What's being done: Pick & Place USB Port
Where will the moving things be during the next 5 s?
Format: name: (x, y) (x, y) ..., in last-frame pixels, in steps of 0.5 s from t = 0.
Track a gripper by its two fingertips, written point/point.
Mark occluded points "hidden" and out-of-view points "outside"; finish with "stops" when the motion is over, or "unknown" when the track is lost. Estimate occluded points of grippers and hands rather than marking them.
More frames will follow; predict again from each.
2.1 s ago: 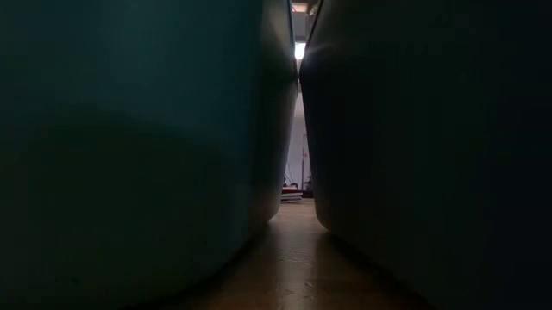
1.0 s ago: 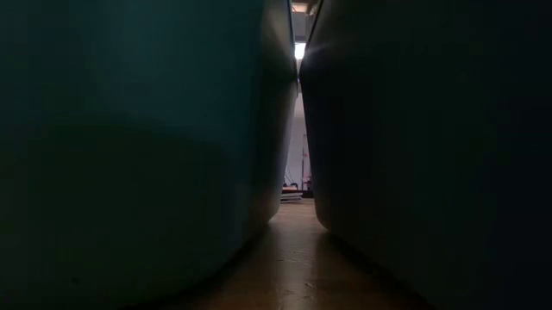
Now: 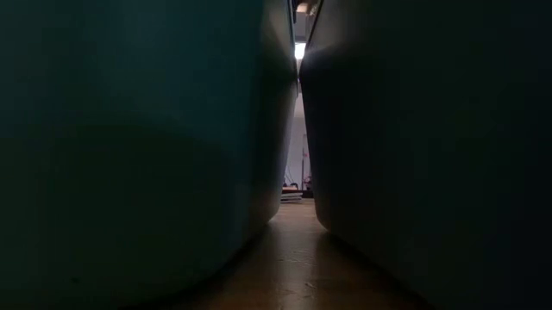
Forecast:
dark grey-green plastic bin: (438, 145) (438, 145) (438, 145) (438, 145) (438, 145) (438, 145) (438, 145) (440, 140) (443, 131) (448, 127) (457, 137)

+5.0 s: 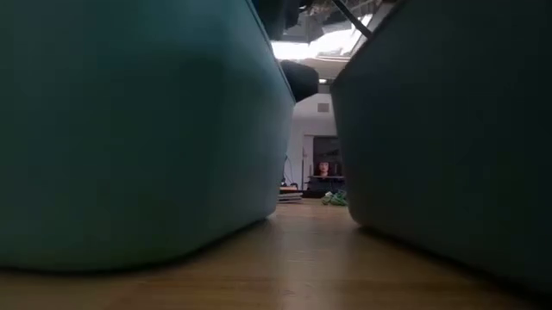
teal plastic bin: (135, 129) (135, 129) (135, 129) (135, 129) (135, 129) (137, 130) (143, 136) (154, 142) stops

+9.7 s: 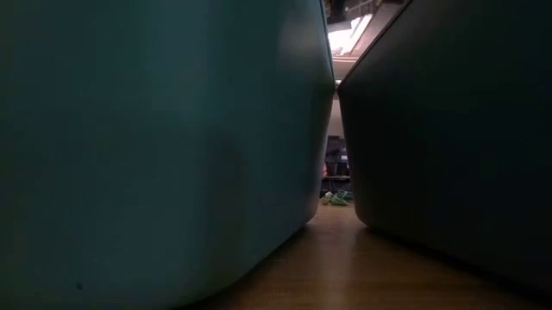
teal plastic bin: (154, 142) (154, 142) (154, 142) (154, 142) (154, 142) (172, 117) (177, 134) (178, 140) stops
dark grey-green plastic bin: (461, 139) (461, 139) (461, 139) (461, 139) (461, 139) (468, 139) (494, 135) (500, 133) stops

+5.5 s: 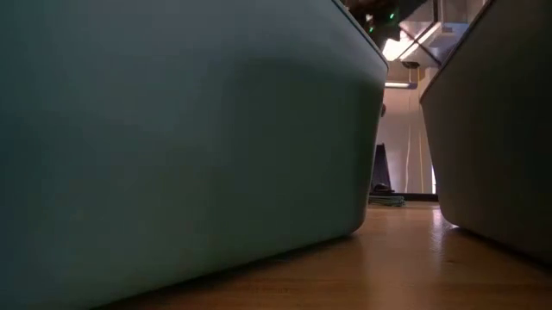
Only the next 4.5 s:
black robot gripper: (323, 140)/(349, 150) (336, 171)/(362, 178) (343, 186)/(367, 194) (348, 198)/(366, 201) (351, 184)/(357, 185) (345, 119)/(352, 121) outside outside outside outside

